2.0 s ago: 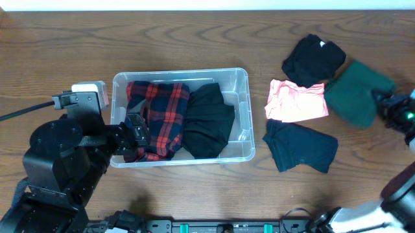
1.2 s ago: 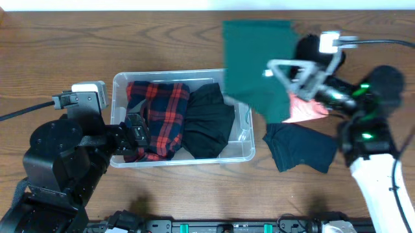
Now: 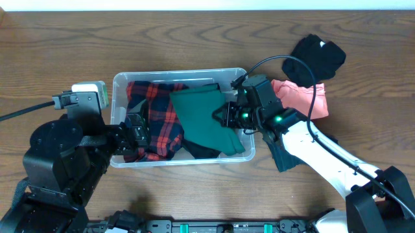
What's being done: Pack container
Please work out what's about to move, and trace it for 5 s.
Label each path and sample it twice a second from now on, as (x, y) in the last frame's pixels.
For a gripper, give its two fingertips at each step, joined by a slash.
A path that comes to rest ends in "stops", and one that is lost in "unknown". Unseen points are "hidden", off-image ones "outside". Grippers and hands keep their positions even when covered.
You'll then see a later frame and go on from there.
green folded cloth: (206, 119) (214, 110) stops
robot's right gripper: (216, 113)/(216, 113) (224, 93)/(233, 94) (224, 80)/(238, 80) (292, 88)/(317, 98) (331, 87)/(355, 106) (332, 67)/(346, 84) (333, 67)/(338, 87) (322, 63)/(327, 78) (320, 67)/(327, 78) (323, 62)/(328, 76) (319, 70)/(320, 73)

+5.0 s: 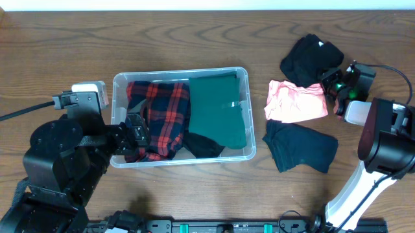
black garment with white tag: (311, 61) (309, 62) (302, 34) (238, 68) (196, 113) (198, 114) (199, 114) (199, 115) (202, 112) stops
robot's right gripper: (319, 70)/(320, 73) (321, 65)/(321, 65) (314, 34)/(314, 34) (210, 82)/(210, 82) (205, 106)/(205, 106) (208, 107)/(214, 108) (208, 91)/(213, 88) (187, 124)/(189, 123) (225, 92)/(238, 91) (335, 91)/(357, 108) (327, 100)/(342, 117)

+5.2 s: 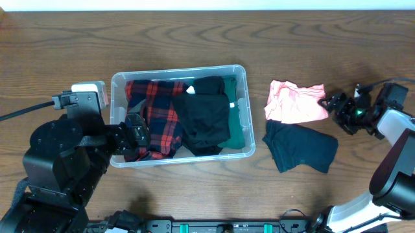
pink garment: (296, 103) (292, 100) (247, 108) (203, 115) (206, 133) stops
dark navy folded garment: (300, 146) (300, 146) (300, 146) (300, 146) (300, 146) (300, 146) (300, 146) (300, 146) (292, 145) (293, 112) (246, 97)
robot's right gripper: (318, 102)/(330, 117) (313, 110)/(313, 110) (288, 70)/(288, 70) (217, 108)/(218, 108) (223, 133)/(224, 133) (223, 129)/(238, 122) (308, 112)/(336, 128) (325, 133)/(346, 156) (311, 142)/(319, 149) (311, 114)/(311, 115) (280, 88)/(280, 88)

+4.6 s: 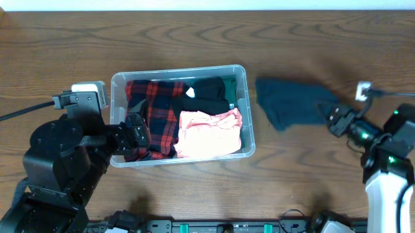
dark navy folded garment: (294, 104) (233, 96) (182, 100) stops
robot's right gripper: (314, 99)/(314, 99) (263, 87)/(263, 87) (202, 95)/(203, 96) (199, 98)/(206, 101) (228, 107)/(241, 104) (270, 109)/(307, 91) (305, 136)/(348, 124) (324, 132)/(368, 133) (317, 134)/(353, 141) (311, 133)/(344, 140) (311, 133)/(343, 140)

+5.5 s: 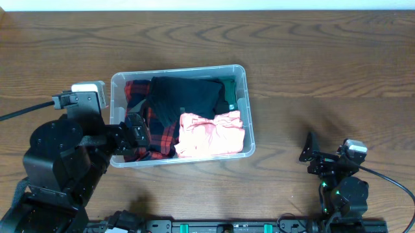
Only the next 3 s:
robot's left gripper: (101, 100)/(146, 101) (93, 109)/(136, 106) (102, 124)/(139, 121) (110, 127)/(144, 125) (110, 129)/(144, 127) (110, 136)/(143, 132) (110, 136)/(143, 132)

